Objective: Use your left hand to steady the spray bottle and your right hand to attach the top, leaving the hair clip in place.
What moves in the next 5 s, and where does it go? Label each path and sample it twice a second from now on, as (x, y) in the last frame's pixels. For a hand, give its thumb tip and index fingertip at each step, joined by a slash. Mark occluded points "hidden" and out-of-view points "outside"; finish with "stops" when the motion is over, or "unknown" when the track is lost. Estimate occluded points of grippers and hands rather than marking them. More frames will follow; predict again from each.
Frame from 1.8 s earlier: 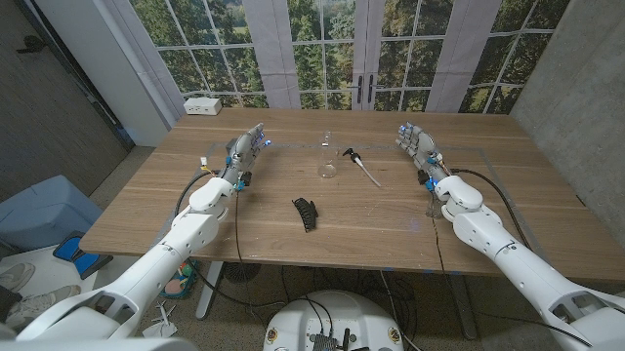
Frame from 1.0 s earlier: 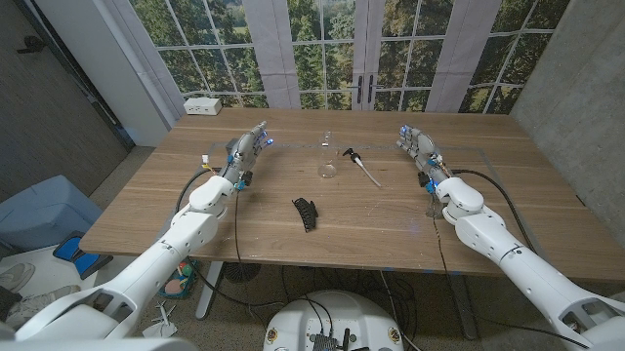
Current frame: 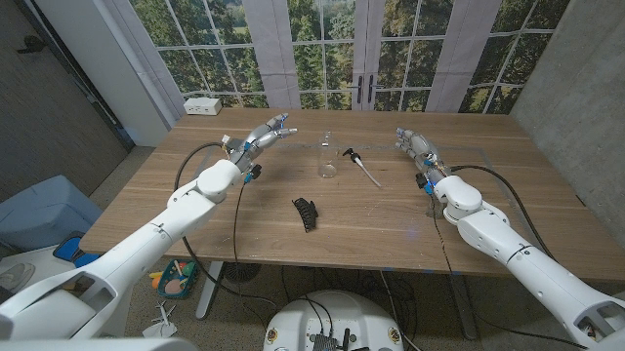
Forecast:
left hand: (296, 131)/(287, 114) (309, 136)/(300, 117) (322, 142)/(313, 121) (332, 147)/(326, 125) (338, 152)/(335, 132) (338, 156)/(337, 139) (336, 158)/(336, 143) (333, 158)/(334, 143) stops
right hand: (395, 144)/(398, 130) (396, 145)/(398, 130) (396, 146)/(398, 130) (398, 146)/(400, 131) (401, 147)/(401, 132) (399, 147)/(397, 132) (393, 145)/(389, 132) (384, 143)/(378, 131) (371, 139)/(371, 130) (359, 138)/(365, 130) (353, 143)/(360, 135)

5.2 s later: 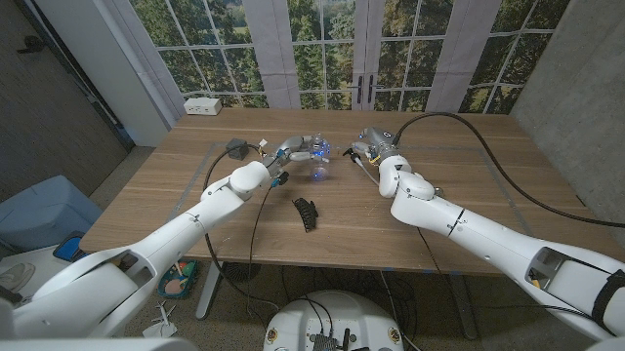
black pump top with white tube: (359, 164) (359, 164) (359, 164) (359, 164) (359, 164) (359, 160) (359, 156) (358, 152) (358, 142) (358, 131) (357, 121)
right hand: (352, 145)/(359, 137) (350, 149)/(359, 142) (349, 153)/(357, 146) (349, 156)/(356, 149) (351, 157)/(356, 152) (351, 154)/(357, 149) (351, 150)/(358, 146) (351, 147)/(358, 142) (351, 135)/(360, 131) (352, 123)/(361, 120) (353, 111)/(362, 109)

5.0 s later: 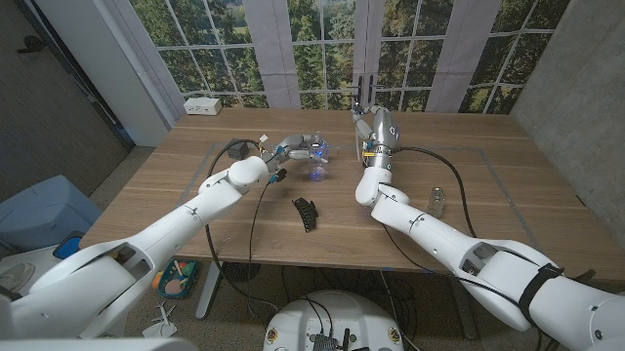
black pump top with white tube: (357, 121) (354, 109) (350, 100) (344, 95) (338, 89) (334, 86) (337, 87) (336, 89) (336, 89) (336, 91) (336, 94)
right hand: (353, 111)/(362, 109) (350, 98)/(362, 98) (346, 89)/(359, 89) (341, 83)/(353, 84) (335, 78)/(347, 78) (332, 75)/(344, 75) (334, 76)/(347, 77) (332, 78)/(345, 79) (333, 77)/(345, 78) (335, 79)/(347, 81) (337, 82)/(349, 83)

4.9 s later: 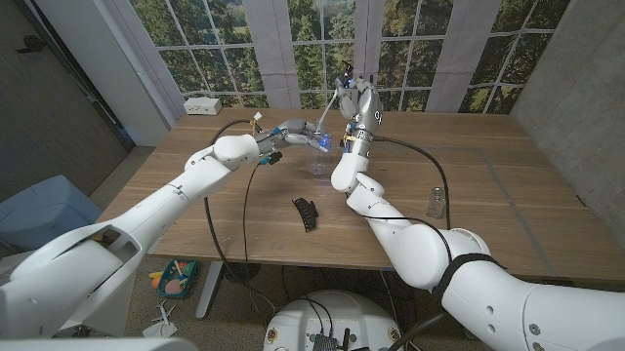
black pump top with white tube: (336, 94) (335, 97) (327, 104) (322, 110) (322, 113) (321, 117) (321, 122) (321, 126) stops
right hand: (337, 81)/(350, 83) (335, 84)/(348, 85) (325, 92)/(338, 88) (320, 99)/(332, 93) (320, 105)/(331, 100) (321, 112)/(331, 106) (322, 114)/(331, 108) (323, 113)/(332, 108) (324, 113)/(333, 107) (327, 113)/(337, 105) (330, 113)/(340, 104)

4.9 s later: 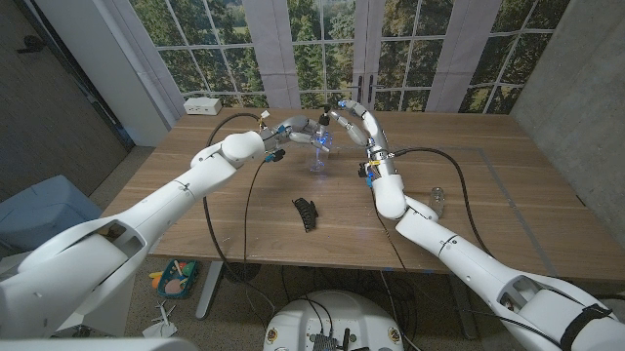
right hand: (330, 113)/(340, 103) (332, 113)/(338, 106) (333, 114)/(337, 109) (333, 116)/(332, 113) (327, 114)/(328, 112) (325, 117)/(325, 110) (326, 116)/(326, 107) (326, 115)/(327, 104) (329, 117)/(330, 112) stops

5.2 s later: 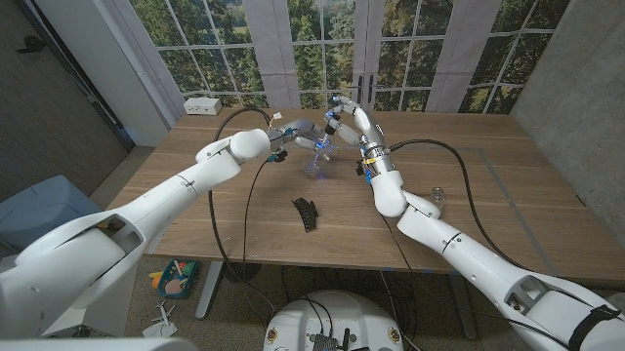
right hand: (326, 117)/(331, 111) (326, 117)/(333, 110) (332, 117)/(335, 113) (334, 117)/(337, 113) (334, 116)/(339, 114) (334, 116)/(339, 114) (331, 118)/(336, 112) (328, 120)/(332, 111) (330, 119)/(334, 111) (336, 117)/(338, 112) (341, 117)/(345, 114)

